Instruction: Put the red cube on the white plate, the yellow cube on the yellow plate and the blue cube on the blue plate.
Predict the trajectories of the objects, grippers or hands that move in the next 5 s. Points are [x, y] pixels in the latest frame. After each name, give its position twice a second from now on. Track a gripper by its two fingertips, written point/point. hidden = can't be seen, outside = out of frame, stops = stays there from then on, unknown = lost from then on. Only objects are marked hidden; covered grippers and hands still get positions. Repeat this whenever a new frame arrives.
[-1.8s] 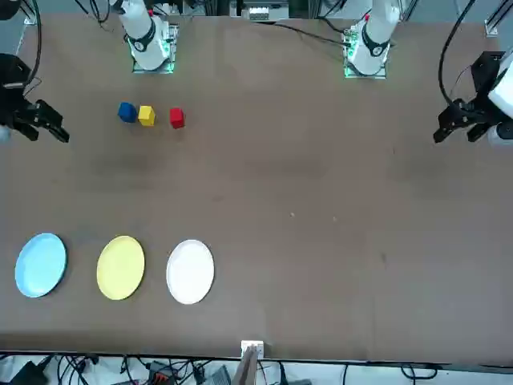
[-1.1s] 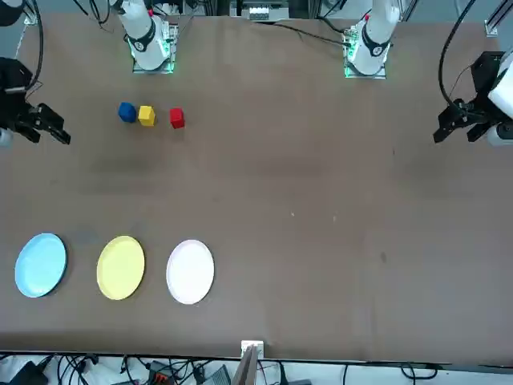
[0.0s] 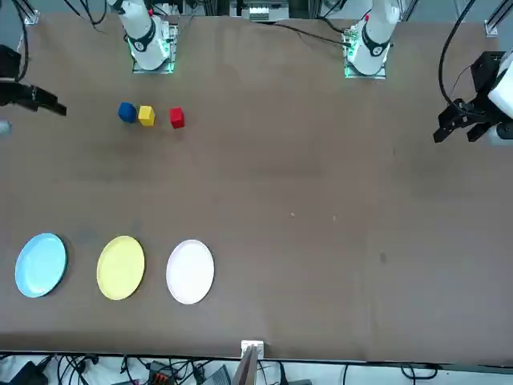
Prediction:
blue cube: [127, 112] [127, 112] [127, 112] [127, 112] [127, 112] [128, 112] [128, 112] [128, 112] [125, 111] [94, 133] [64, 174]
left gripper: [66, 114]/[37, 110] [71, 102]/[60, 103] [96, 104]/[88, 104] [119, 107]/[114, 106] [129, 108]/[124, 107] [132, 111]/[126, 107] [134, 114]/[127, 108] [136, 116]/[127, 108] [133, 115]/[124, 107] [103, 140]/[94, 131] [74, 181]/[66, 172]

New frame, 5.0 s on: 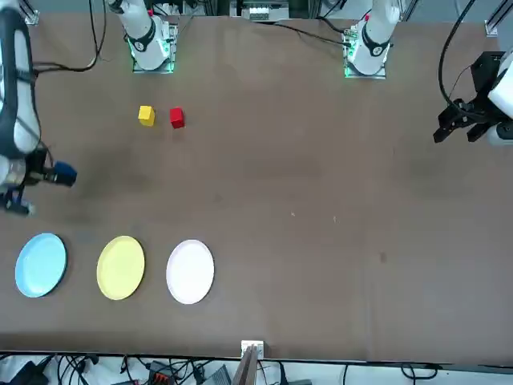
blue cube: [64, 174] [44, 221] [34, 246] [34, 251] [36, 256] [38, 259] stops
left gripper: [74, 181]/[66, 172] [56, 225]/[47, 217] [46, 247]/[38, 241] [47, 251]/[39, 244] [49, 255]/[41, 248] [52, 251]/[45, 243] [58, 225]/[51, 219] [63, 199]/[56, 195] [86, 164]/[79, 159] [114, 127]/[108, 120] [128, 117]/[124, 111]

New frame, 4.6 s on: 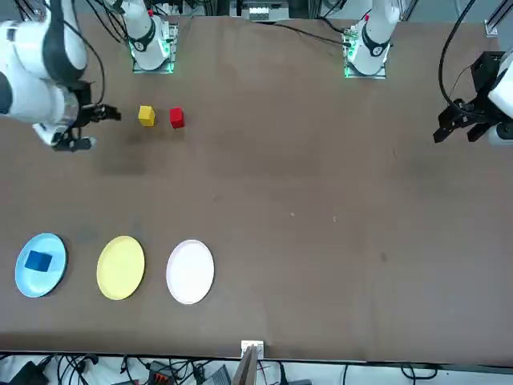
yellow cube: [147, 115] [147, 115] [147, 115] [147, 115] [147, 115] [147, 115] [146, 117] [136, 135] [125, 177] [115, 225] [111, 263]
left gripper: [121, 117]/[115, 111] [131, 117]/[126, 112] [141, 118]/[137, 112] [150, 118]/[147, 113] [157, 118]/[153, 112] [158, 113]/[154, 109] [156, 113]/[152, 109] [146, 130]/[142, 125] [137, 171]/[132, 166] [127, 220]/[123, 215] [123, 258]/[119, 253]

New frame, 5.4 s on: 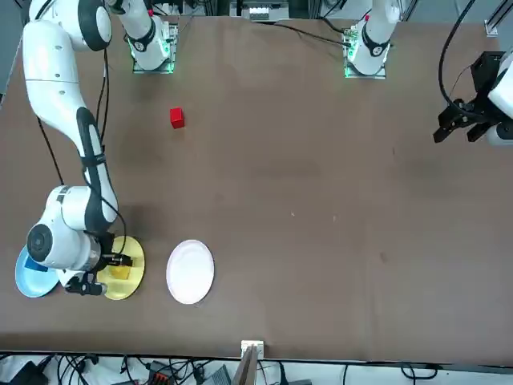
left gripper: [132, 263]/[128, 258] [135, 265]/[131, 259] [125, 271]/[121, 264] [127, 228]/[123, 220] [130, 186]/[126, 177] [132, 143]/[128, 133] [156, 125]/[153, 118] [176, 111]/[173, 105] [180, 110]/[177, 103] [183, 109]/[179, 103] [186, 110]/[182, 104]

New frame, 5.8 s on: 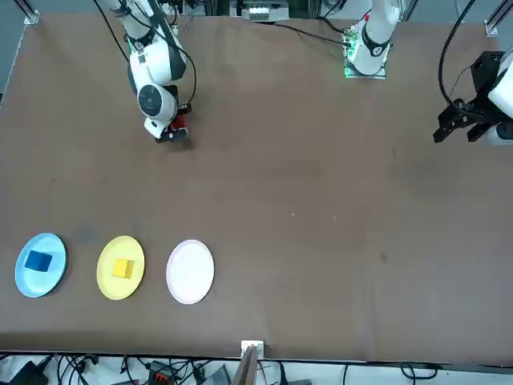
red cube: [178, 118] [179, 118] [176, 120] [166, 162] [157, 204] [166, 248] [179, 258] [182, 262] [184, 264] stops
left gripper: [191, 111]/[187, 105] [191, 113]/[187, 109] [188, 116]/[184, 111] [179, 159]/[175, 154] [170, 201]/[166, 196] [180, 241]/[176, 237] [192, 252]/[188, 246] [196, 257]/[191, 250] [198, 258]/[193, 251] [197, 252]/[192, 245] [188, 239]/[184, 233]

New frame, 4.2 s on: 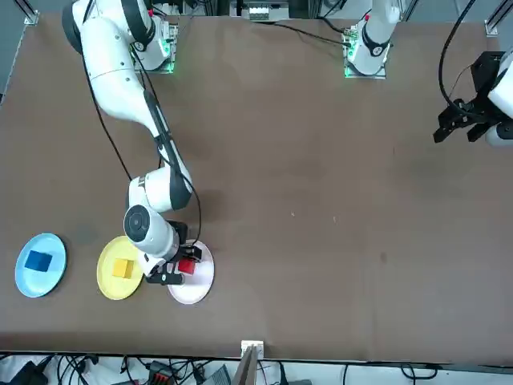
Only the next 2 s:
left gripper: [201, 259]/[196, 250] [193, 246]/[188, 239] [164, 220]/[160, 214] [104, 176]/[97, 171] [67, 152]/[59, 148]

